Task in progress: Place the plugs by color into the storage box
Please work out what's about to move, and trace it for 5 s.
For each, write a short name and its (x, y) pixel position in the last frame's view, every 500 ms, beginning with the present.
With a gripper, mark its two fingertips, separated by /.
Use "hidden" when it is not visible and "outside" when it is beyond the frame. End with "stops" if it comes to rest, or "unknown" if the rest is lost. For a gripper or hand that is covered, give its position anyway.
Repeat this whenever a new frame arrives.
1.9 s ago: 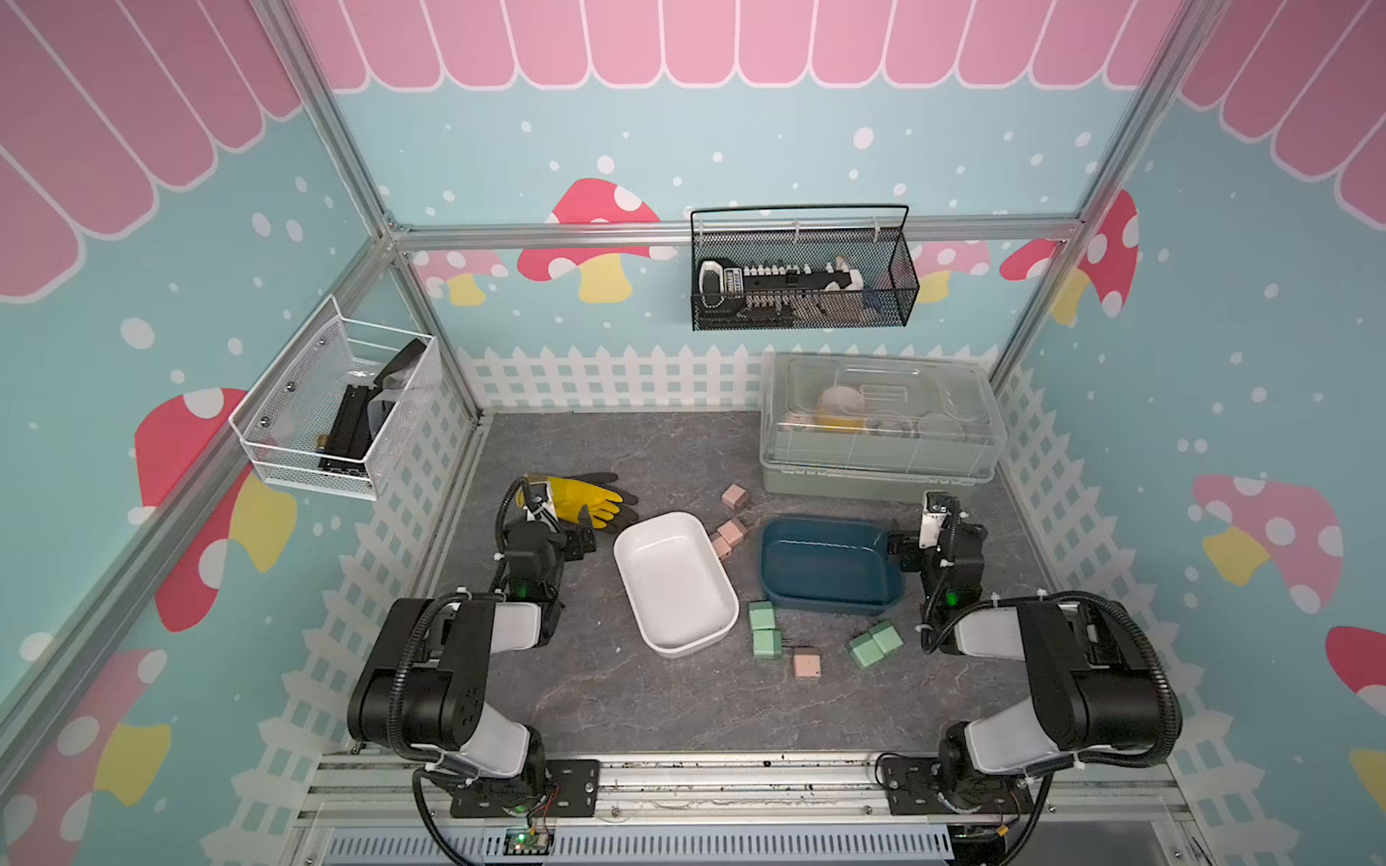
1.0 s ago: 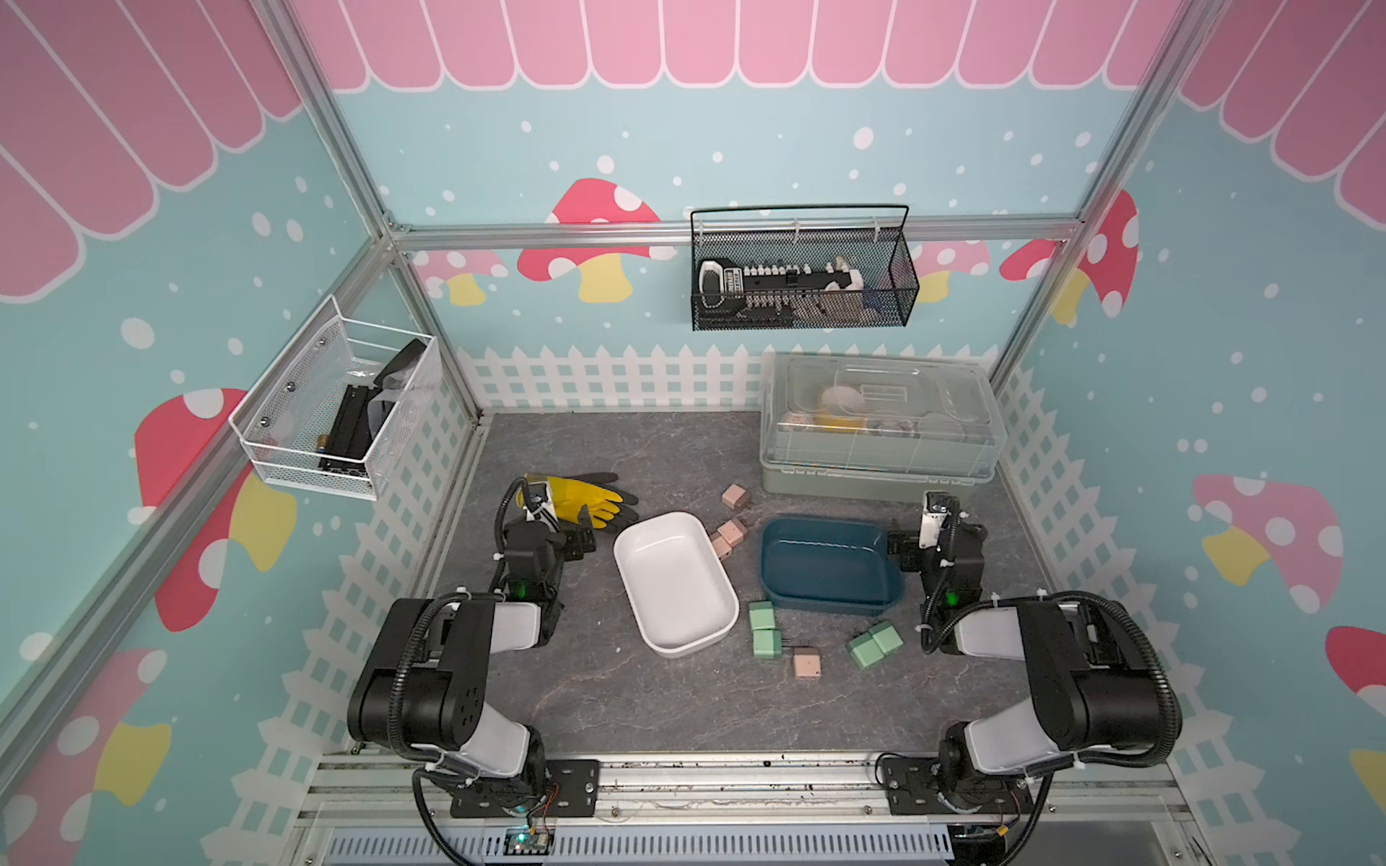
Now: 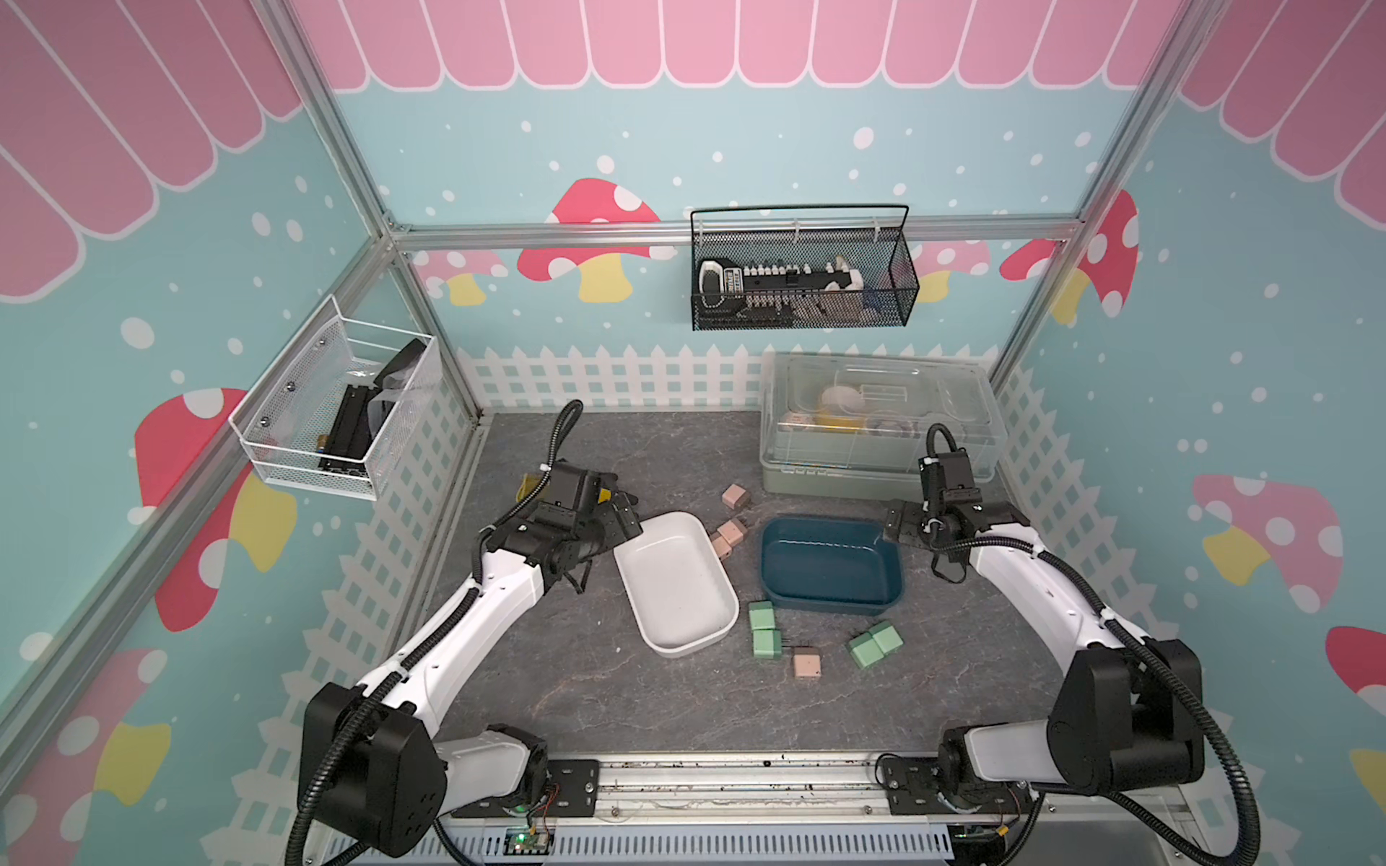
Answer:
white tray: (676, 582) (676, 582) (632, 590) (611, 593) (611, 593) (611, 593) (611, 593) (626, 590) (641, 585) stops
robot's left gripper: (582, 540)/(632, 516) (603, 614)/(648, 588) (540, 636)/(582, 607) (528, 613)/(573, 583) (531, 620)/(576, 591) (538, 617)/(582, 589) (557, 622)/(600, 602) (581, 626)/(624, 614) (588, 596)/(634, 585) (553, 587)/(597, 568) (567, 600)/(607, 581)
robot's right gripper: (896, 524)/(952, 539) (869, 571)/(919, 578) (859, 596)/(906, 597) (826, 623)/(868, 618) (805, 669)/(848, 665) (791, 667)/(826, 665) (791, 663)/(814, 661) (805, 672)/(826, 671) (795, 638)/(818, 636) (693, 581)/(713, 575) (654, 585)/(674, 577)

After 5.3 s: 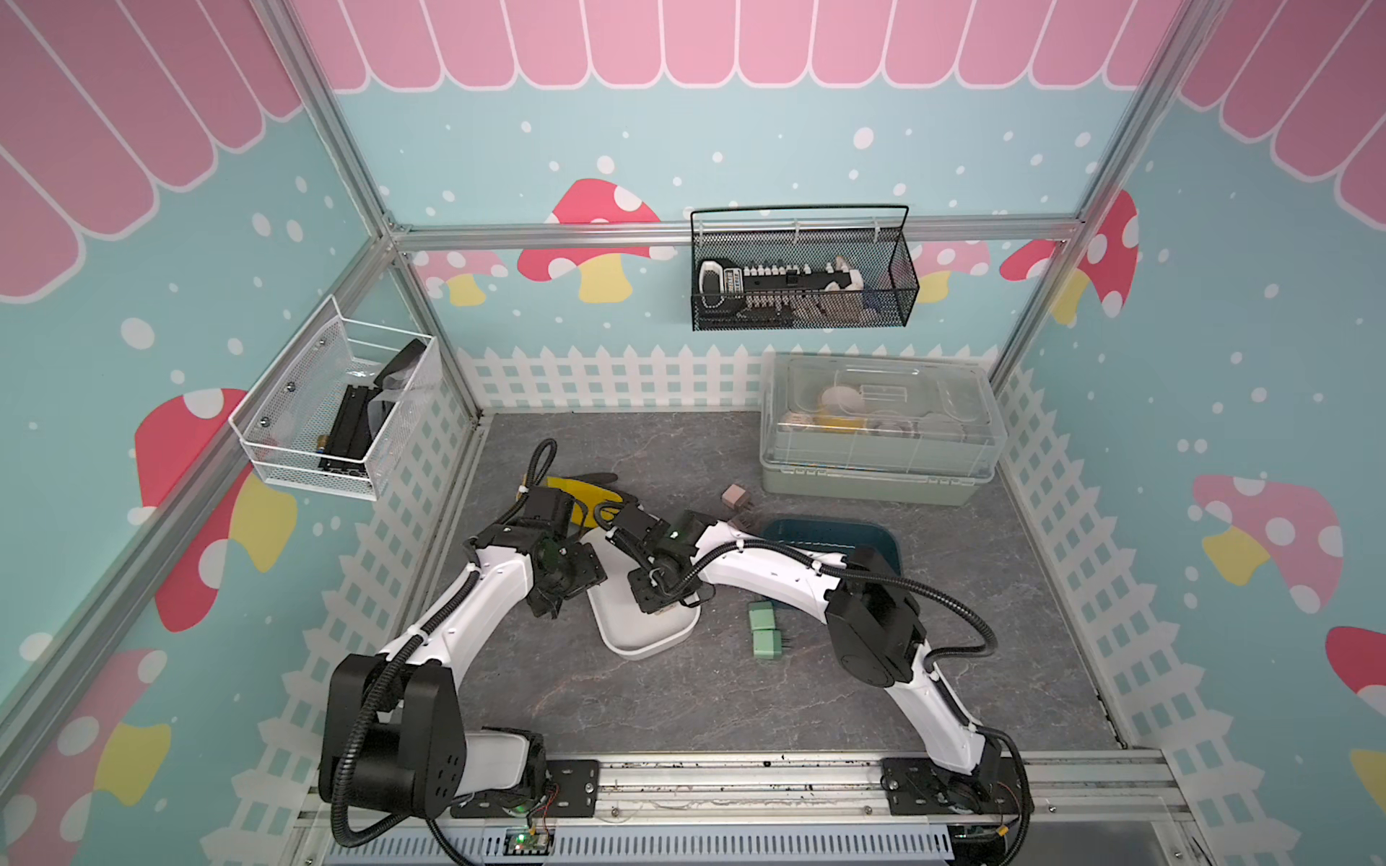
robot's left gripper: (558, 598)/(597, 576) (548, 601)/(587, 577) (531, 598)/(572, 575) (531, 546)/(574, 522) (678, 519)/(718, 503) (715, 543)/(752, 525) (697, 564)/(734, 548) (684, 558)/(719, 544) (701, 550)/(736, 537) (680, 561)/(714, 550) (685, 544)/(719, 535)
robot's right gripper: (648, 598)/(667, 590) (647, 611)/(670, 599) (635, 612)/(672, 590) (639, 554)/(683, 533) (778, 568)/(823, 561) (812, 585)/(858, 582) (806, 587)/(851, 584) stops

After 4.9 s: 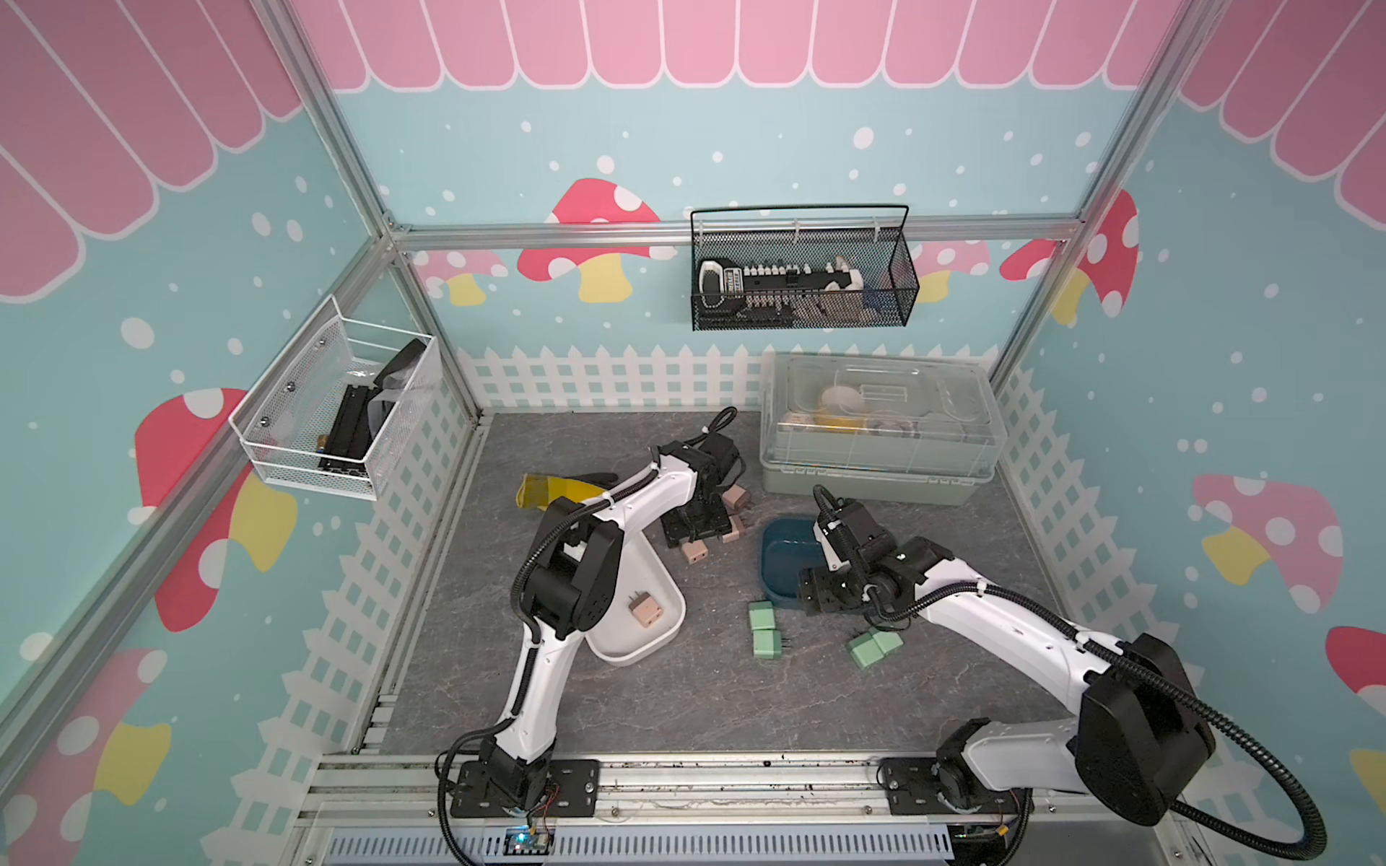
pink plug: (693, 550) (697, 552) (697, 552) (697, 552) (696, 549) (696, 547) (687, 533) (647, 534) (611, 570) (621, 577) (621, 575)
robot's left gripper: (681, 544)/(715, 535) (681, 551)/(712, 544) (680, 551)/(706, 541) (675, 552)/(703, 539) (681, 554)/(706, 546) (683, 552)/(703, 547) (684, 532)/(704, 527) (619, 521)/(640, 511) (598, 577)/(618, 567) (609, 579)/(633, 566) (602, 570)/(635, 555)
robot's right gripper: (800, 595)/(844, 589) (800, 596)/(843, 590) (799, 598)/(842, 590) (795, 599)/(838, 591) (794, 596)/(836, 588) (793, 595)/(835, 587) (789, 593)/(831, 586) stops

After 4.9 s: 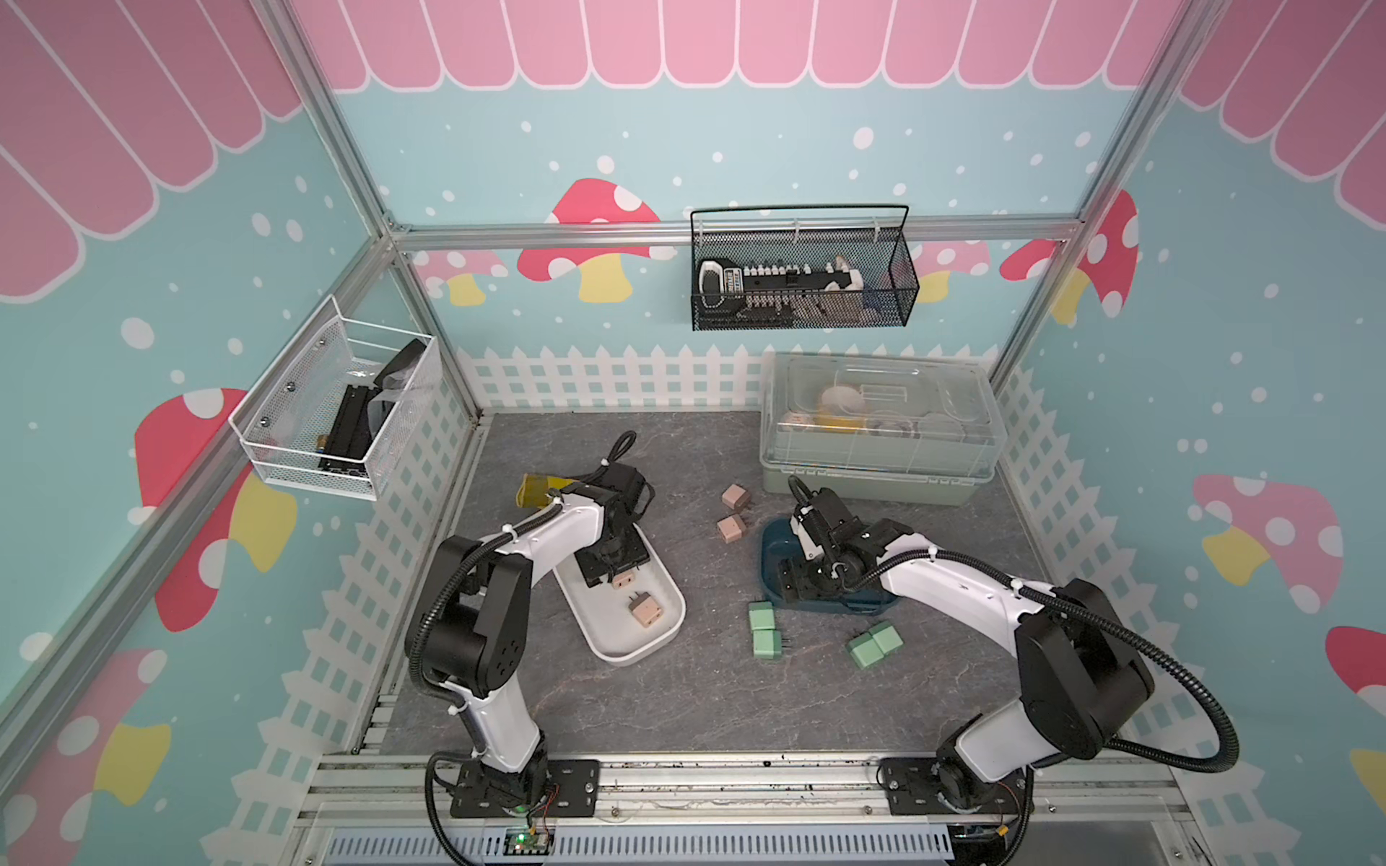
pink plug: (732, 528) (732, 528) (732, 528) hidden hidden hidden (699, 531) (703, 535) (708, 539) hidden (706, 539)
robot's left gripper: (602, 578)/(634, 563) (665, 502)/(703, 501) (728, 521)/(764, 531) (727, 518)/(759, 527) (709, 532)/(737, 537) (684, 537)/(718, 537) (690, 507)/(730, 514) (690, 524)/(730, 527) (700, 539)/(738, 538) (692, 547)/(724, 549) (701, 543)/(720, 544)
robot's right gripper: (781, 588)/(822, 581) (783, 585)/(824, 578) (801, 589)/(844, 582) (807, 597)/(851, 591) stops

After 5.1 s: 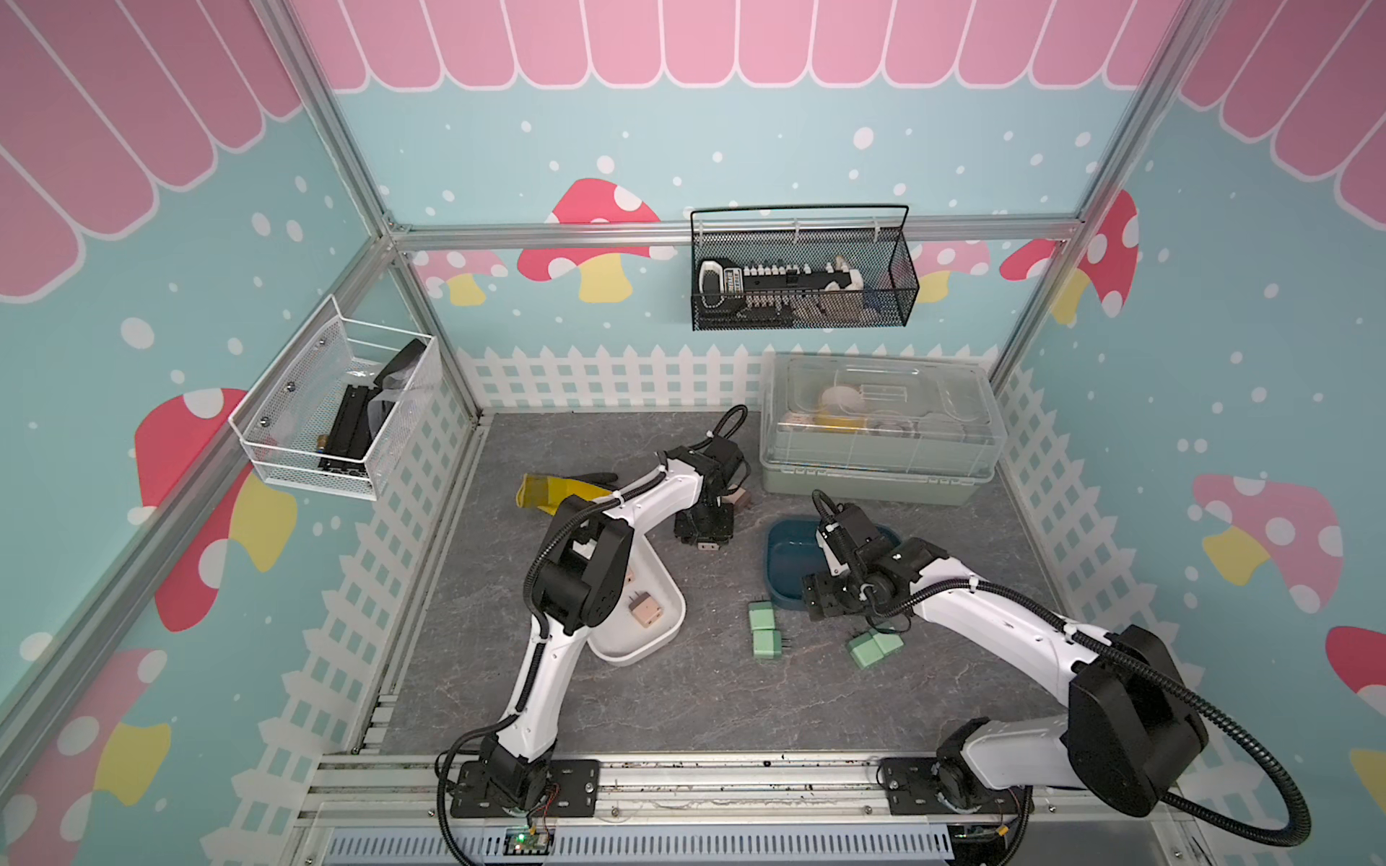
pink plug: (706, 539) (704, 535) hidden hidden hidden hidden (585, 582) (585, 582) hidden hidden hidden
robot's left gripper: (701, 543)/(720, 544) (696, 534)/(715, 534) (636, 517)/(655, 514) (590, 592)/(610, 587) (591, 588)/(611, 582) (576, 590)/(610, 579) (593, 544)/(627, 528) (688, 502)/(721, 481) (709, 508)/(738, 485) (713, 507)/(735, 488) (692, 511)/(721, 498)

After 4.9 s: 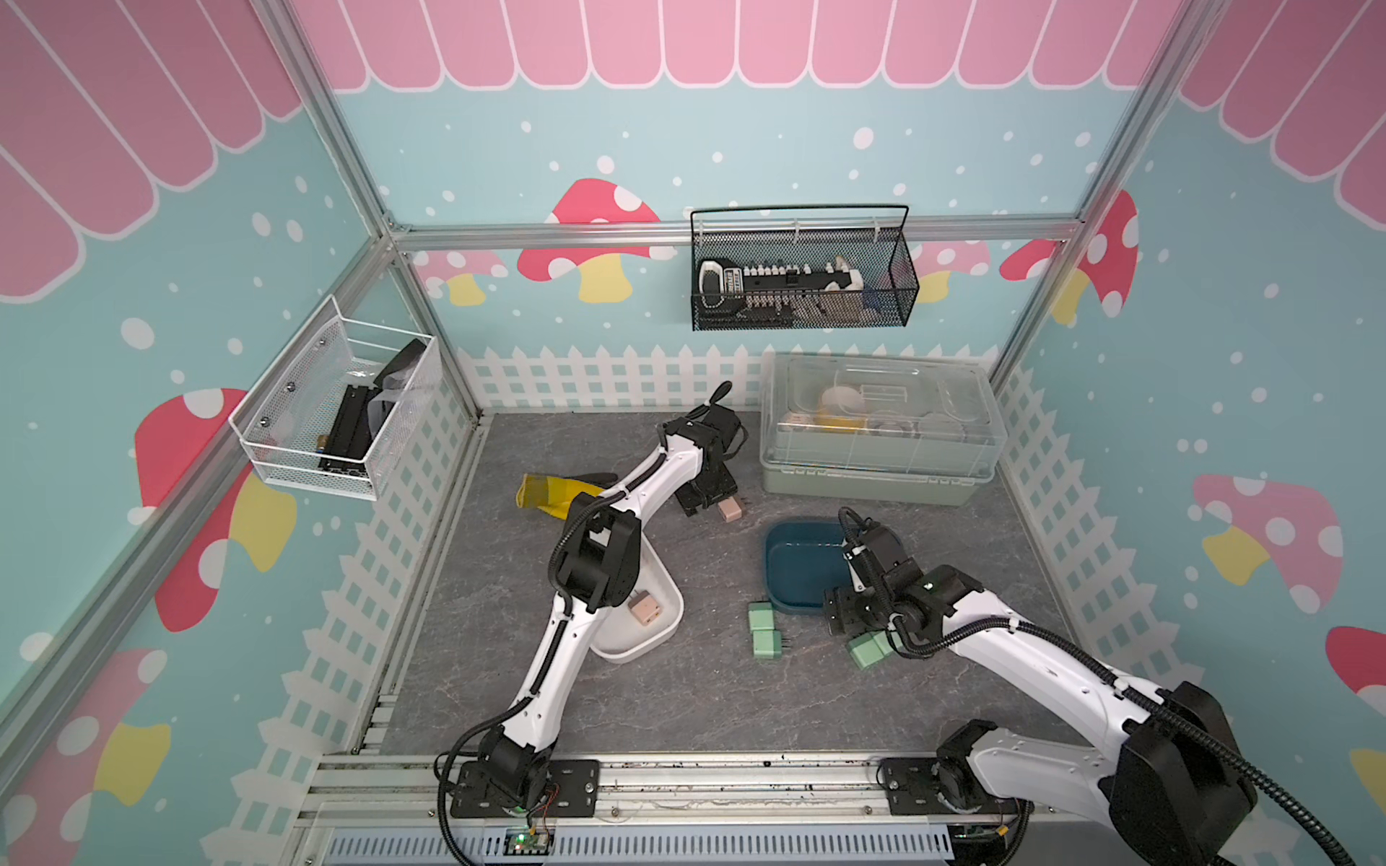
pink plug: (730, 509) (730, 509) hidden hidden (695, 526) (695, 526) (695, 526) hidden (695, 526) stops
robot's left gripper: (695, 511)/(722, 497) (703, 502)/(741, 495) (706, 508)/(750, 514) (702, 500)/(741, 500) (663, 513)/(703, 510) (674, 519)/(717, 518) (679, 528)/(714, 530) (686, 534)/(710, 535) (687, 529)/(707, 529) (677, 514)/(711, 512) (688, 531)/(713, 532)
robot's right gripper: (826, 611)/(872, 607) (827, 612)/(873, 606) (827, 613)/(871, 606) (824, 610)/(869, 603) (823, 611)/(868, 604) (823, 610)/(868, 604) (824, 608)/(869, 602) (825, 611)/(870, 605) (824, 611)/(869, 605) (806, 600)/(849, 591) (811, 596)/(855, 587)

